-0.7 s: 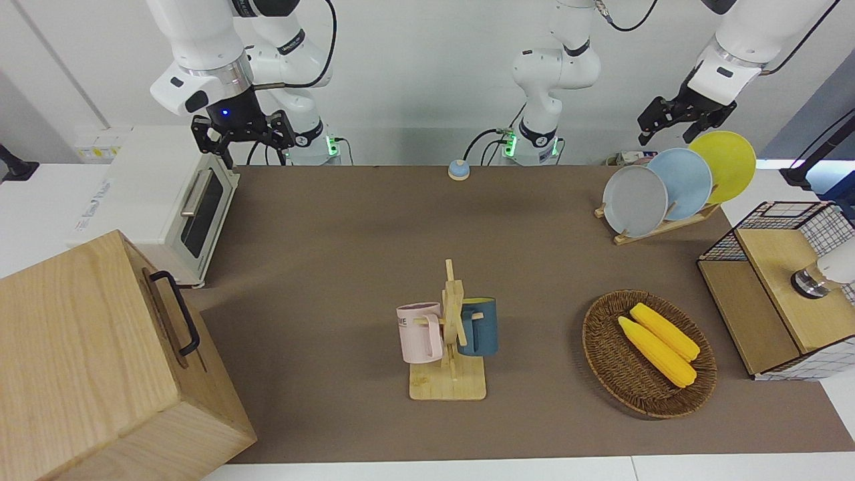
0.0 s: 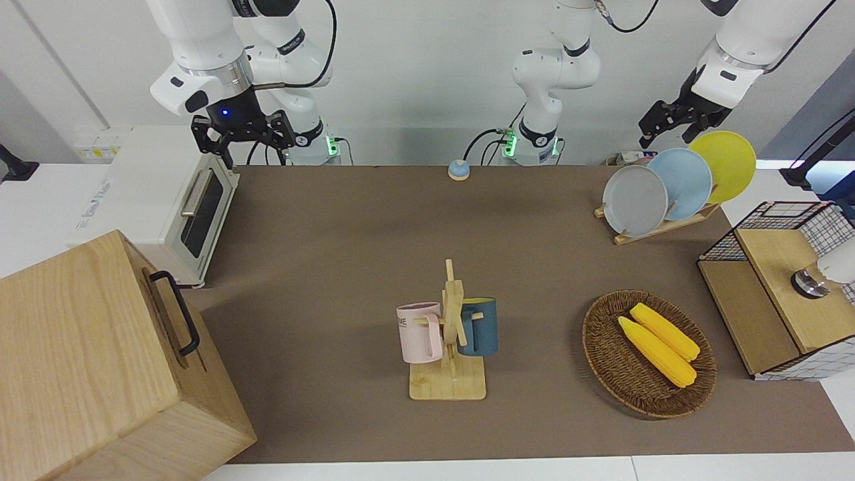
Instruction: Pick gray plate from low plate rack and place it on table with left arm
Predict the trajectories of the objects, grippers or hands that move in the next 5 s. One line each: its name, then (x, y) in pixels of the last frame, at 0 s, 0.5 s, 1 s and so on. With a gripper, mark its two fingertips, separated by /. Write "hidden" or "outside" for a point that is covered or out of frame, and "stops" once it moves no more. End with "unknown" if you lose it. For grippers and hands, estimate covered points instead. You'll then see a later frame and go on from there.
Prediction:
gray plate: (635, 200) (635, 200) (635, 200) (635, 201) (635, 201) (635, 202) (636, 201) (637, 200) (623, 194) (587, 205) (563, 225)
right gripper: (643, 147)/(685, 142) (638, 160)/(668, 158) (634, 172)/(651, 174) (631, 181)/(640, 185) (632, 181)/(640, 186) (633, 182)/(640, 187) (634, 181)/(641, 186) (636, 180)/(643, 185) (634, 171)/(640, 178) (604, 185)/(606, 192) (579, 205)/(582, 212)

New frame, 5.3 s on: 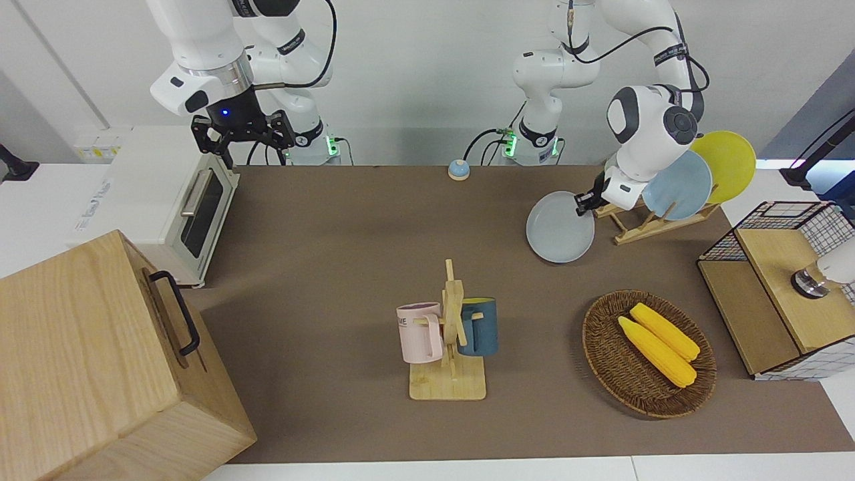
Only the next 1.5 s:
right gripper: (576, 208)/(578, 215) (559, 219)/(562, 226) (584, 212)/(589, 223) (614, 201)/(646, 194)

